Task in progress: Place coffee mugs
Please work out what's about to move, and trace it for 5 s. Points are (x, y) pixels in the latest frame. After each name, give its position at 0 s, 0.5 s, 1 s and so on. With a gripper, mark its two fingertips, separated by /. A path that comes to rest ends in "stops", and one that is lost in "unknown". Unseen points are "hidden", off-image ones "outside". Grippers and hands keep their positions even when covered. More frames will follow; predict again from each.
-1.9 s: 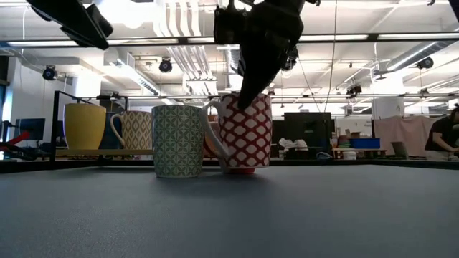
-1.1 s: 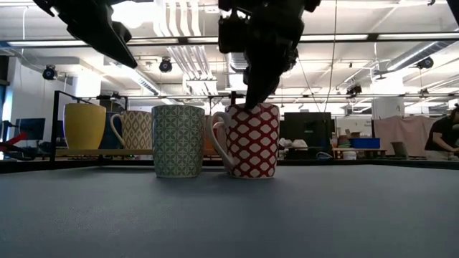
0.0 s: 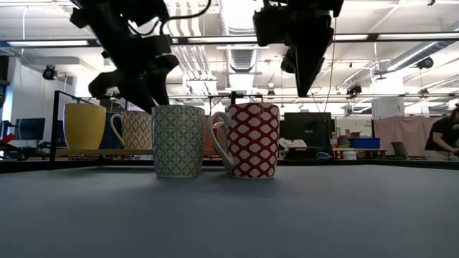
orange starburst-patterned mug: hidden hidden (186, 144) (185, 143) (182, 136) (167, 126) (140, 124) (124, 125) (120, 126) stops
robot's left gripper: (168, 111)/(160, 115) (174, 121)/(169, 124) (175, 117)/(172, 120) (177, 126)/(174, 129) (175, 129)/(174, 130) (157, 110)/(157, 110) (130, 103)/(129, 103) (121, 109)/(121, 109) (120, 110)/(120, 110) (120, 112)/(120, 113) (124, 107)/(123, 108)
robot's right gripper: (301, 90)/(300, 96) (322, 95)/(321, 100) (331, 87)/(331, 93) (327, 83)/(327, 90) (327, 83)/(327, 90) (328, 85)/(328, 92) (337, 98)/(336, 104) (334, 98)/(334, 103) stops

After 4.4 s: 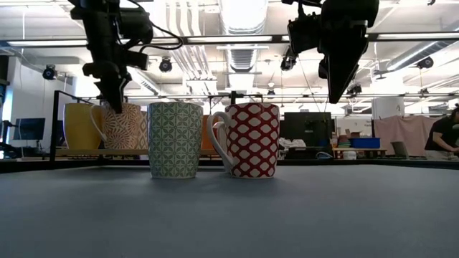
green patterned mug: (175, 140) (175, 140) (175, 140) (175, 140) (175, 140) (174, 139) (177, 125) (183, 108) (179, 114) (175, 119) (175, 123)
robot's left gripper: (120, 112)/(120, 112) (122, 111)/(121, 111) (141, 89)/(140, 86) (154, 66)/(148, 62) (161, 101)/(154, 98) (161, 122)/(159, 122) (166, 98)/(166, 98) (172, 96)/(172, 96) (170, 107)/(169, 107) (171, 108)/(171, 108) (172, 112)/(171, 112)
robot's right gripper: (333, 97)/(332, 103) (333, 97)/(332, 103) (333, 97)/(332, 103) (342, 106)/(340, 111) (368, 130)/(365, 133) (367, 131)/(364, 135) (365, 131)/(362, 135) (364, 131)/(361, 135) (364, 131)/(360, 135) (359, 130)/(356, 134) (358, 130)/(355, 134)

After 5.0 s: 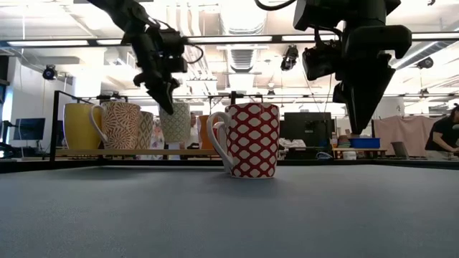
red and white lattice-patterned mug: (249, 140) (249, 140) (249, 140) (249, 140) (249, 140) (249, 140) (249, 140) (249, 140) (240, 140) (237, 140) (233, 138)
robot's left gripper: (172, 112)/(171, 112) (171, 119)/(171, 119) (173, 118)/(172, 118) (178, 95)/(177, 92) (172, 70)/(168, 64) (180, 80)/(176, 78) (208, 83)/(204, 82) (223, 101)/(218, 100) (229, 98)/(224, 98) (239, 108)/(233, 108) (225, 113)/(224, 113)
robot's right gripper: (358, 130)/(355, 134) (356, 130)/(353, 134) (355, 129)/(352, 133) (352, 129)/(349, 133) (330, 125)/(325, 128) (307, 115)/(303, 118) (283, 104)/(281, 108) (286, 120)/(284, 123) (275, 117)/(273, 120) (269, 114)/(268, 118) (271, 119)/(269, 123)

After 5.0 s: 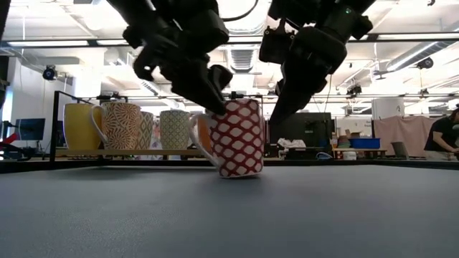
red and white lattice-patterned mug: (233, 138) (191, 104) (171, 118) (165, 122) (160, 126) (156, 126) stops
robot's left gripper: (225, 113)/(224, 113) (186, 83)/(186, 83) (171, 99)/(171, 99) (165, 108)/(165, 108) (160, 109)/(159, 109) (157, 111)/(156, 111) (169, 96)/(168, 95) (190, 80)/(187, 78) (209, 107)/(206, 107) (221, 107)/(218, 108) (225, 118)/(221, 119)
robot's right gripper: (271, 119)/(269, 123) (271, 119)/(270, 123) (271, 119)/(270, 123) (271, 119)/(270, 123) (272, 118)/(271, 123) (272, 118)/(271, 123) (272, 118)/(271, 123) (266, 123)/(267, 124) (259, 125)/(261, 126) (257, 127)/(259, 128) (254, 125)/(256, 126)

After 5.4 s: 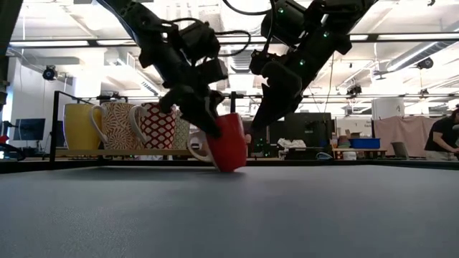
red mug with white handle: (222, 143) (203, 142) (190, 143) (193, 144) (195, 137) (200, 126) (201, 126) (203, 126) stops
robot's left gripper: (222, 133)/(220, 134) (204, 124)/(203, 124) (193, 131)/(192, 131) (188, 124)/(186, 122) (190, 131)/(189, 130) (196, 103)/(196, 103) (199, 109)/(199, 109) (201, 116)/(201, 116) (202, 116)/(202, 115) (203, 98)/(202, 97) (189, 56)/(188, 53)
robot's right gripper: (253, 125)/(256, 126) (253, 125)/(256, 126) (253, 125)/(256, 126) (254, 126)/(256, 126) (254, 126)/(256, 127) (254, 126)/(257, 127) (254, 126)/(257, 127) (254, 126)/(257, 127) (254, 126)/(257, 127) (259, 126)/(260, 128) (292, 125)/(292, 127)

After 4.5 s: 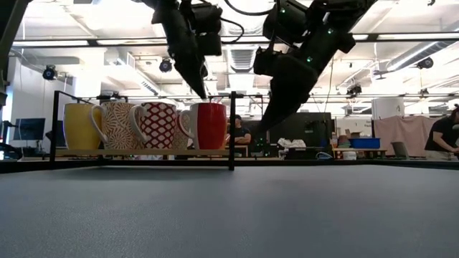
robot's left gripper: (203, 98)/(202, 97) (189, 56)/(188, 53) (137, 21)/(135, 16) (111, 45)/(108, 40) (117, 60)/(113, 55) (123, 70)/(120, 65) (124, 71)/(120, 66) (124, 75)/(121, 70) (125, 75)/(122, 71) (125, 74)/(121, 69) (123, 65)/(119, 60)
robot's right gripper: (259, 126)/(260, 128) (292, 125)/(292, 127) (310, 88)/(310, 93) (317, 76)/(317, 82) (320, 87)/(321, 94) (321, 93)/(323, 97) (325, 99)/(326, 103) (331, 108)/(332, 111) (331, 108)/(332, 112) (331, 97)/(332, 102) (340, 54)/(340, 61)

